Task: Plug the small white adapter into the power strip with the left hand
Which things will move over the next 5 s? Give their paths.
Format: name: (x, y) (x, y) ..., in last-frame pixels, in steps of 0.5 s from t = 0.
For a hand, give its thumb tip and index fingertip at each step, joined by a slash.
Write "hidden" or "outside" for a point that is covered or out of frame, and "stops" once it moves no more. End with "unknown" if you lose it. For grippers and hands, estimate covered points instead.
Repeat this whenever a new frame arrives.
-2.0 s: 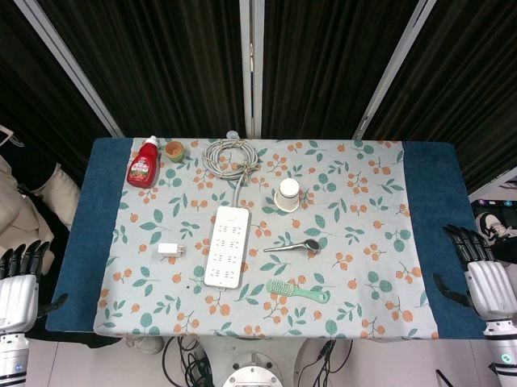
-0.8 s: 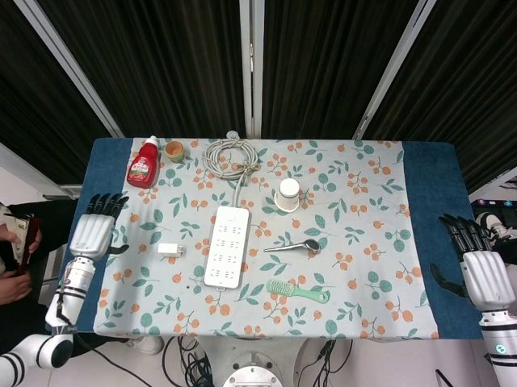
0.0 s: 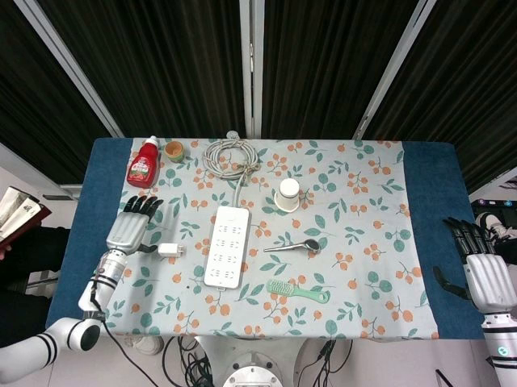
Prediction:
small white adapter: (170, 250) (183, 251) (194, 256) (194, 256) (194, 256) (194, 255) (200, 247) (206, 237) (211, 236) stops
folding paper fan: (18, 218) (24, 232) (31, 264) (31, 264) (34, 244) (32, 258) (30, 264) (28, 272) (27, 273) (28, 264) (28, 268)
left robot hand: (157, 247)/(163, 200) (172, 245)/(183, 198) (184, 249)/(199, 204) (185, 265)/(199, 227) (192, 264)/(201, 241) (192, 262)/(198, 244) (196, 253)/(199, 238) (205, 244)/(209, 229) (214, 244)/(218, 229) stops
right robot hand: (435, 267)/(443, 220) (439, 268)/(448, 222) (443, 271)/(452, 223) (447, 268)/(457, 220) (443, 267)/(454, 220) (443, 268)/(453, 221) (442, 268)/(451, 221) (443, 269)/(453, 222) stops
human hand on the left: outside outside outside (6, 255)/(8, 261) (8, 237)/(12, 244) (11, 234)/(12, 243) (7, 234)/(6, 242) (4, 257)/(2, 263) (9, 274)/(9, 280) (10, 268)/(8, 275) (6, 267)/(3, 273)
human hand on the right: (10, 248)/(2, 257) outside outside outside (6, 284)/(2, 295) (6, 284)/(2, 295) (6, 285)/(4, 295) outside outside outside outside

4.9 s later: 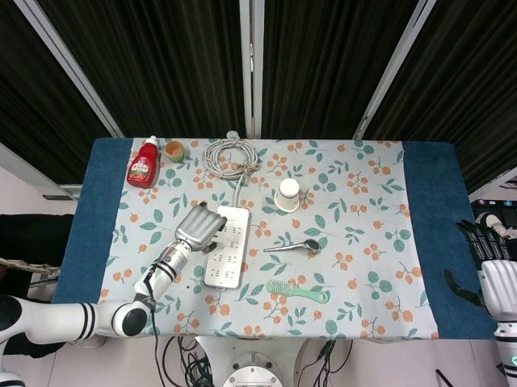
folding paper fan: (28, 267) (27, 275) (29, 277) (32, 258) (30, 253) (29, 255) (29, 263) (29, 262) (30, 260) (30, 263) (30, 269)
left robot hand: (217, 244)/(221, 230) (213, 244)/(218, 231) (214, 245)/(218, 231) (217, 245)/(224, 229) (220, 245)/(232, 222) (220, 247)/(236, 219) (222, 247)/(238, 220) (238, 234)/(237, 226) (247, 233)/(241, 232) (251, 234)/(244, 235) (254, 236)/(247, 237)
human hand on the left: (5, 267)/(2, 274) (8, 266)/(4, 268) outside outside outside outside (8, 245)/(5, 253) (10, 240)/(11, 251) (15, 237)/(16, 248) (17, 236)/(17, 246) (21, 242)/(15, 251)
human hand on the right: outside outside outside outside outside outside outside outside (10, 297)/(2, 302) (7, 294)/(1, 299) (4, 287)/(1, 292)

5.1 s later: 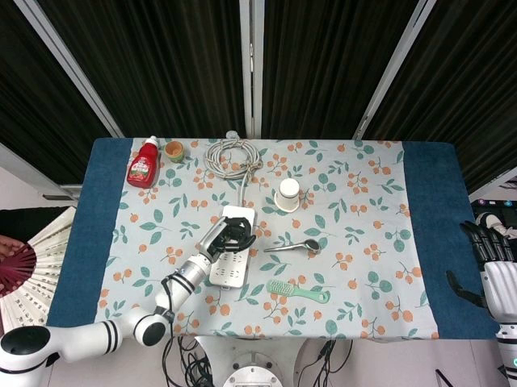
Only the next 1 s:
folding paper fan: (31, 271) (26, 293) (16, 313)
left robot hand: (255, 236)/(247, 238) (255, 239)/(248, 240) (231, 218)/(225, 222)
human hand on the left: (22, 244)/(15, 253) (10, 261)/(10, 267) (8, 277)/(4, 284)

